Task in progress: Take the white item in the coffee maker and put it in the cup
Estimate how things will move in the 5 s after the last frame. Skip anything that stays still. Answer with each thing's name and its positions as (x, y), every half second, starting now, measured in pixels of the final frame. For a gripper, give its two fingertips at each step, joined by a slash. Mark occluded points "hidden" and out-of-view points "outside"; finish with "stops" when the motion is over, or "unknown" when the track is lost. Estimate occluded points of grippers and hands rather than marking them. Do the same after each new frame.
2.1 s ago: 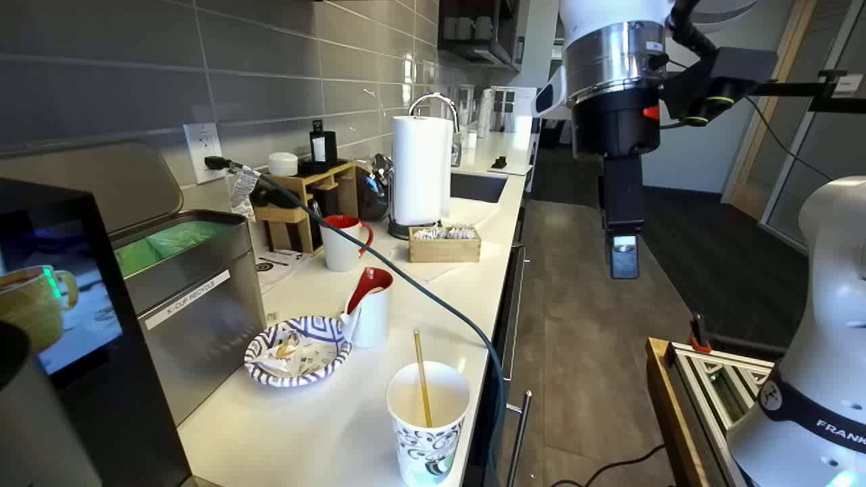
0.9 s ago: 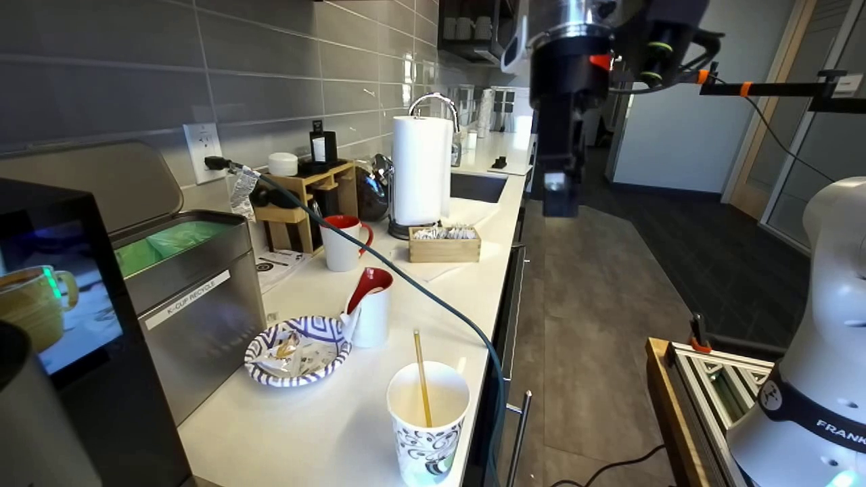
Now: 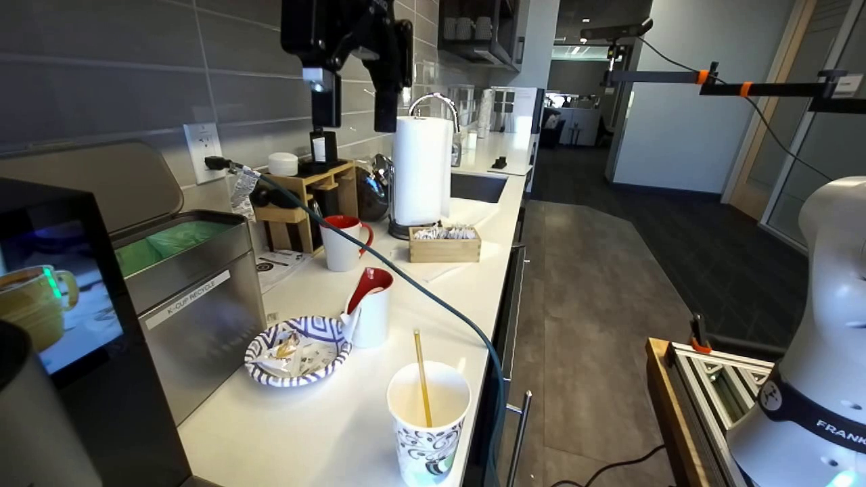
gripper: (384, 132)/(332, 128) (364, 119)/(308, 117) (305, 144)/(195, 152) (303, 243)/(145, 301) (309, 237)/(156, 290) (286, 221)/(109, 266) (194, 194)/outside (4, 228)/outside (34, 220)/outside outside outside

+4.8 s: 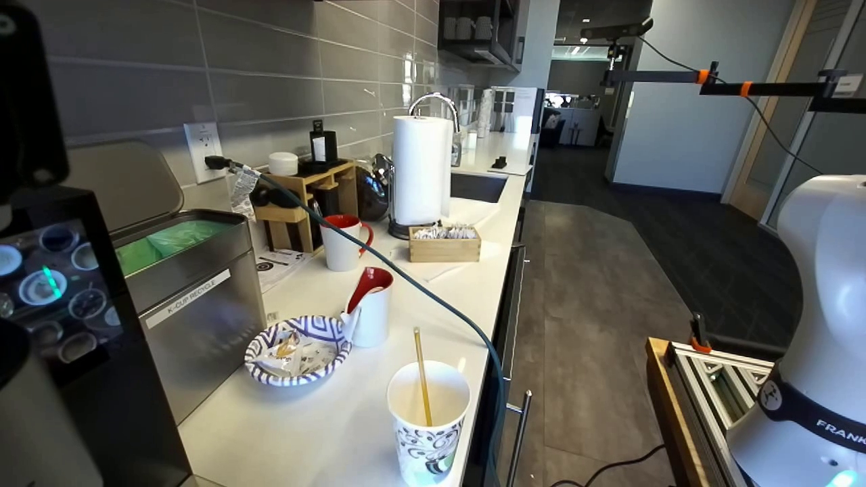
gripper: outside outside outside outside outside outside outside outside outside (2, 210)/outside outside

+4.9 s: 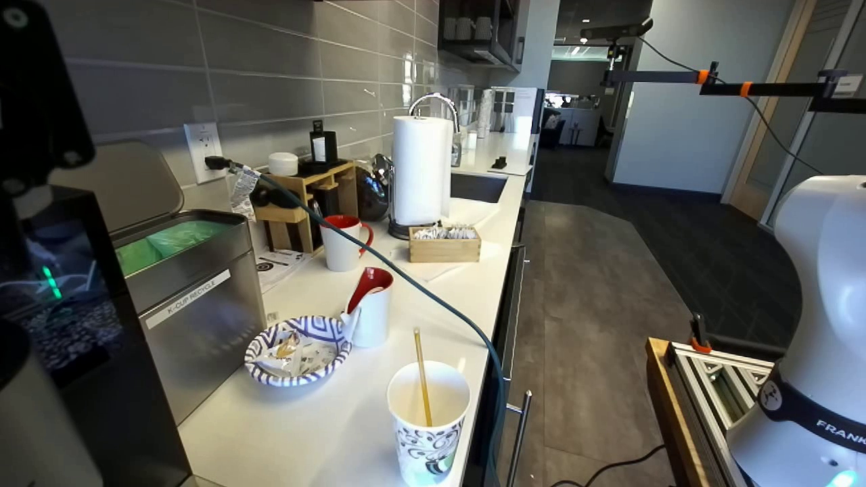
gripper: outside outside outside outside outside outside outside (17, 256)/outside outside outside outside

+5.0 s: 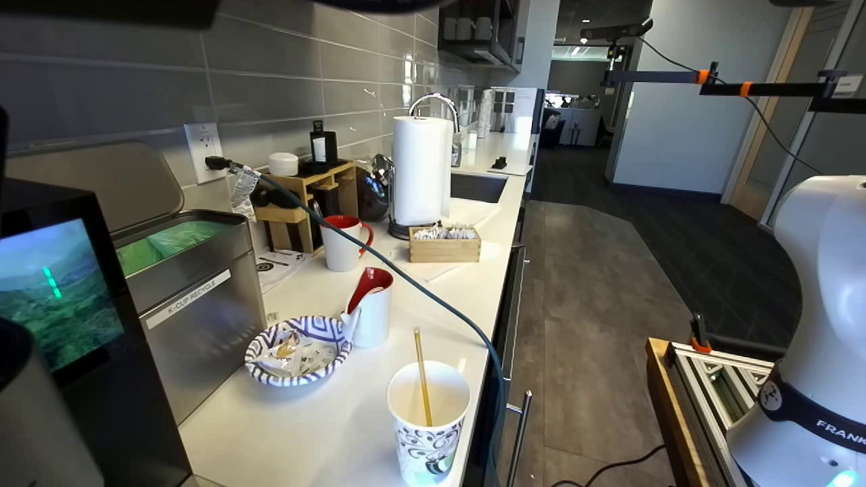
white coffee pod: hidden hidden hidden hidden (113, 34) (295, 123) (433, 216) (452, 305) (464, 349) (458, 360) (445, 365)
gripper: outside outside outside outside outside (359, 95)/(307, 111) (443, 200)/(402, 217) (465, 283)/(428, 300) (473, 323)/(436, 342) (471, 330)/(433, 348) (456, 335)/(418, 353)

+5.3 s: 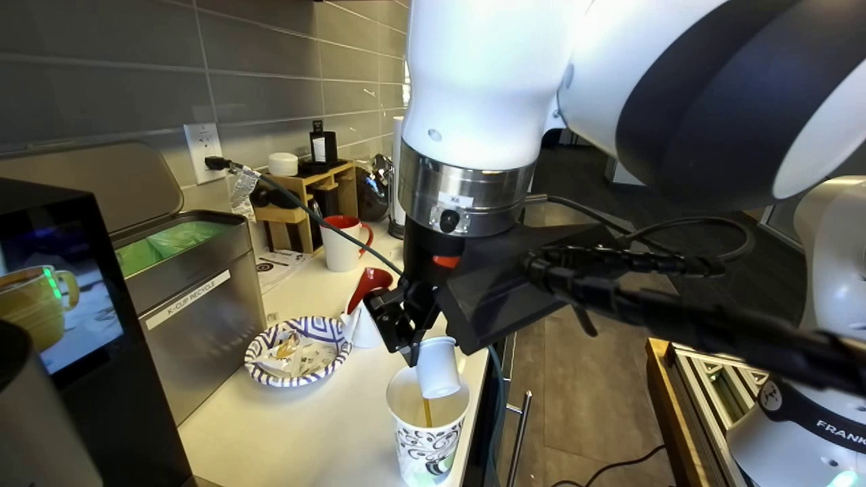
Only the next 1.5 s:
white coffee pod: (437, 368) (429, 416) (426, 432) (426, 432)
wooden stir stick: (425, 394) (421, 395) (410, 399) (403, 402)
gripper: (450, 336)/(411, 355) (450, 338)/(398, 363) (452, 327)/(380, 361) (418, 247)/(337, 263)

